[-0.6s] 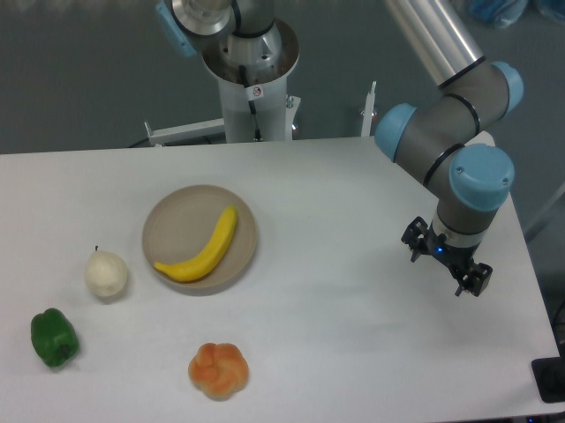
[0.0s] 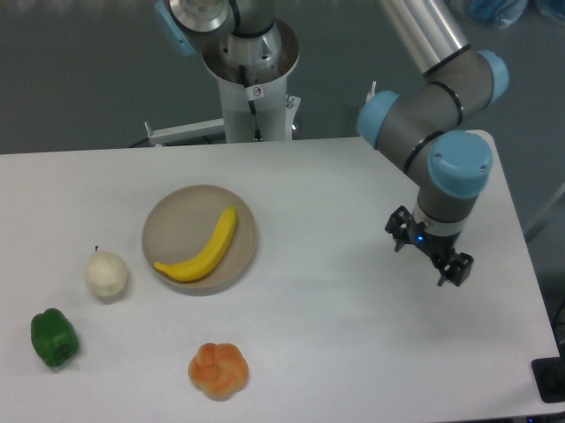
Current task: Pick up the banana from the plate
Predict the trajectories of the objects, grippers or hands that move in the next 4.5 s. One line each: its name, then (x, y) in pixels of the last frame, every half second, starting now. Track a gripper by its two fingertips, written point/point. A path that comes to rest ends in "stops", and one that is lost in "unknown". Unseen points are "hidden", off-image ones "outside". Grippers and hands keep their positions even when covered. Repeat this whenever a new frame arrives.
yellow banana: (206, 252) (206, 252) (206, 252) (206, 252) (206, 252) (207, 254) (236, 259) (278, 264) (359, 270) (395, 288)
round beige plate: (200, 239) (200, 239) (200, 239) (200, 239) (200, 239) (200, 240) (199, 247) (198, 252) stops
gripper: (451, 285)/(410, 254) (376, 259)/(337, 230) (299, 247)/(260, 223) (251, 255)/(212, 234) (240, 263)/(200, 246) (223, 260)/(212, 255) (219, 252)/(219, 252) (294, 255)/(294, 255) (379, 255)/(379, 255) (418, 282)/(418, 282)

